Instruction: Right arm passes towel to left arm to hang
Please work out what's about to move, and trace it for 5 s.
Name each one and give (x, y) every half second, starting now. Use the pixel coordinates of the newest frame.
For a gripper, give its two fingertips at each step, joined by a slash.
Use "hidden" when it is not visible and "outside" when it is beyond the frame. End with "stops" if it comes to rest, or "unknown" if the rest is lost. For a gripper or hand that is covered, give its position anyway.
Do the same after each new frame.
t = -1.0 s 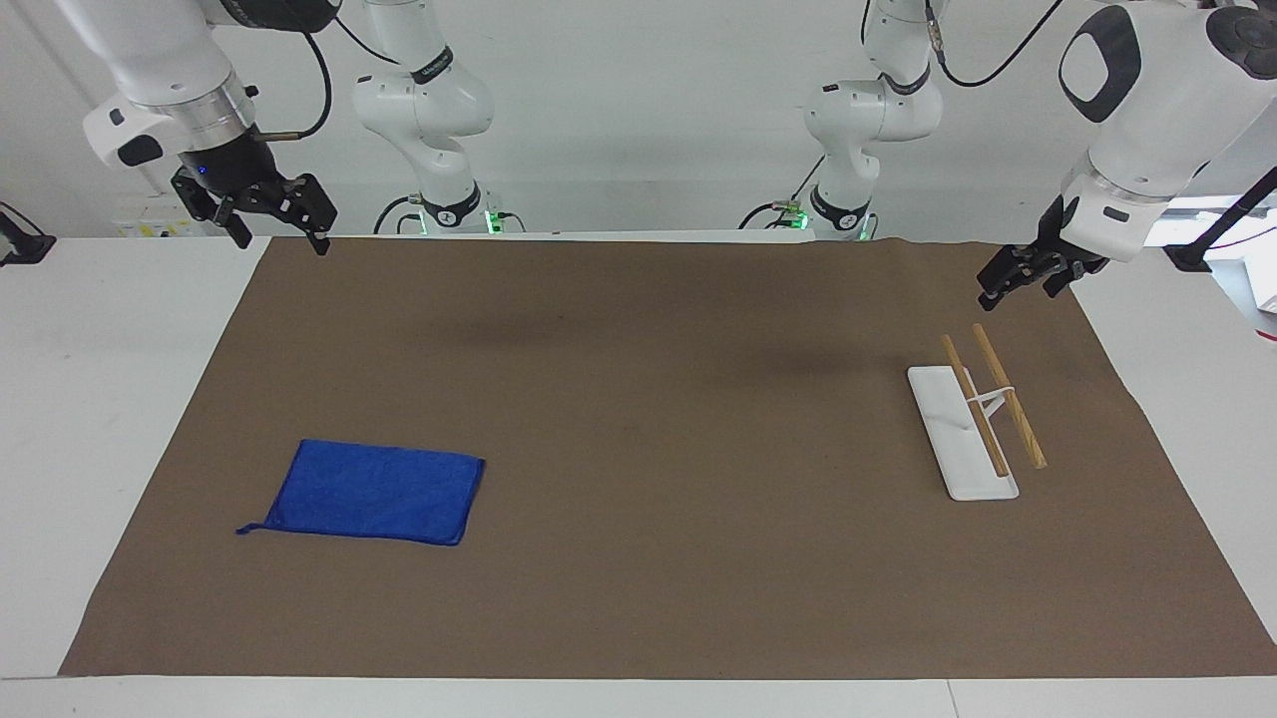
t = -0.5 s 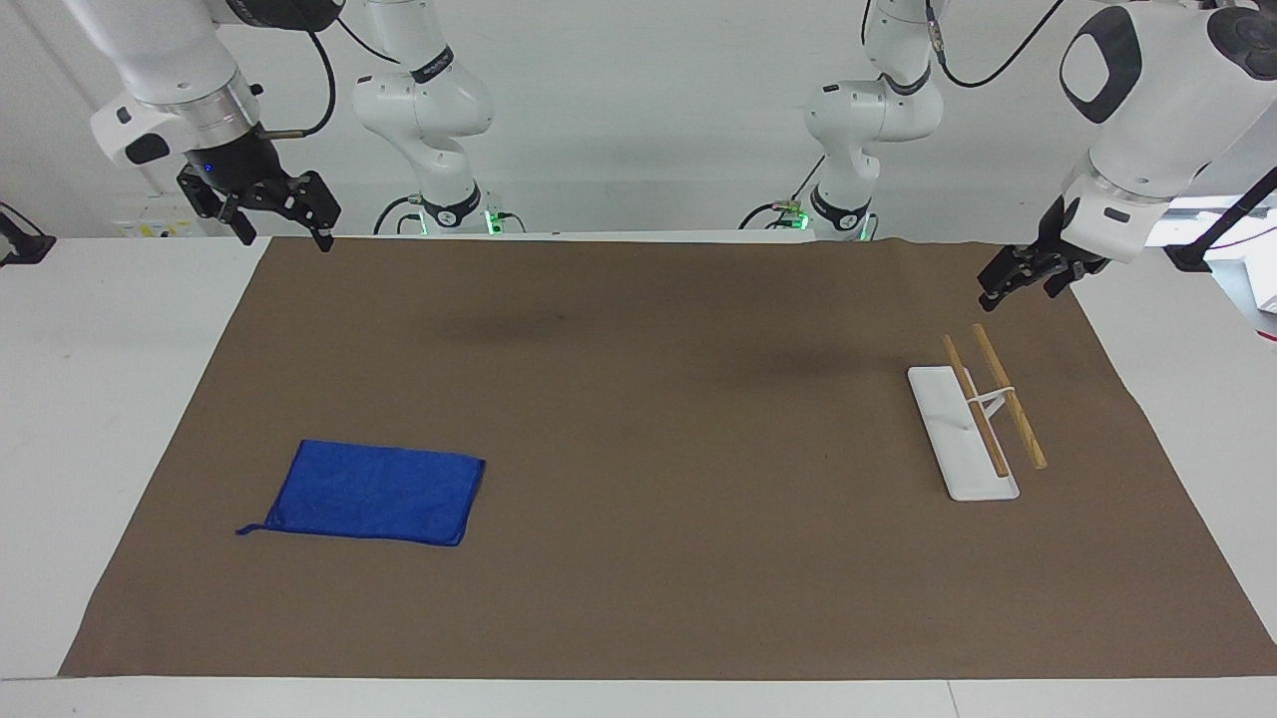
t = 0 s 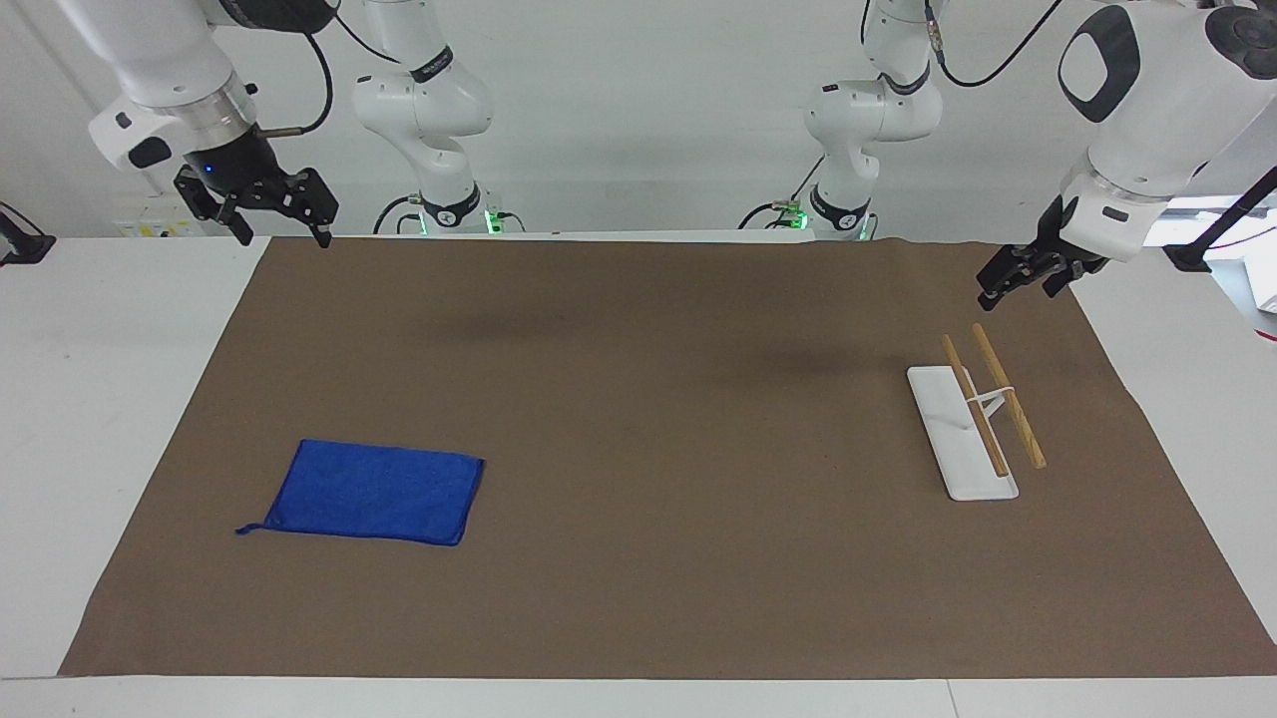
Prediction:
blue towel: (375, 491) (375, 491) (375, 491) (375, 491) (380, 494) (389, 490) (470, 450) (601, 391) (715, 352) (754, 336) (754, 335)
robot's left gripper: (990, 304)/(1049, 291) (990, 304)/(1049, 291) (990, 304)/(1049, 291) (990, 304)/(1049, 291) (990, 304)/(1049, 291) (987, 303)/(1047, 291) (980, 300)/(1040, 289) (951, 318)/(1001, 295) (834, 348)/(853, 311) (796, 347)/(807, 311) (798, 332)/(811, 293)
robot's right gripper: (251, 241)/(323, 243) (318, 413)/(384, 412) (365, 474)/(421, 473) (369, 472)/(419, 469) (377, 474)/(412, 471) (394, 465)/(398, 465) (447, 417)/(450, 417) (593, 358)/(596, 359) (719, 316)/(721, 317) (754, 301)/(756, 302) (752, 303)/(754, 304)

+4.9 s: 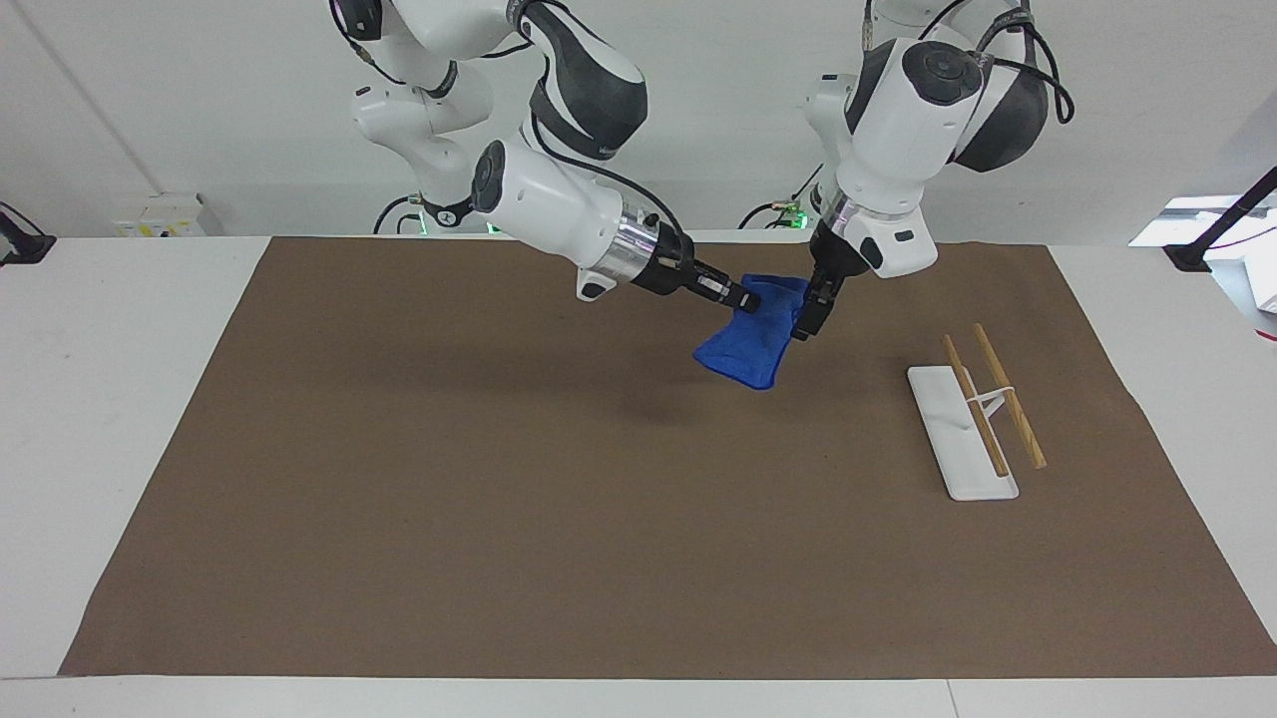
blue towel: (754, 335) (752, 335) (752, 335) (754, 337) (788, 358) (886, 394) (981, 407) (1014, 393) (1009, 393) (993, 400) (995, 401)
robot's left gripper: (801, 337)/(813, 298) (795, 324)/(805, 293) (796, 326)/(801, 302) (796, 315)/(796, 314) (828, 324)/(828, 323) (924, 354)/(924, 353) (1062, 377)/(1062, 376) (1131, 361)/(1130, 360) (1121, 362)/(1120, 361) (1094, 378)/(1094, 377) (1100, 385)/(1100, 384)
robot's right gripper: (752, 303)/(754, 304) (752, 303)/(754, 304) (753, 302)/(755, 303) (753, 302)/(756, 303) (744, 304)/(760, 310) (592, 369)/(649, 370) (343, 398)/(410, 401) (239, 254)/(315, 267) (233, 239)/(312, 248) stops

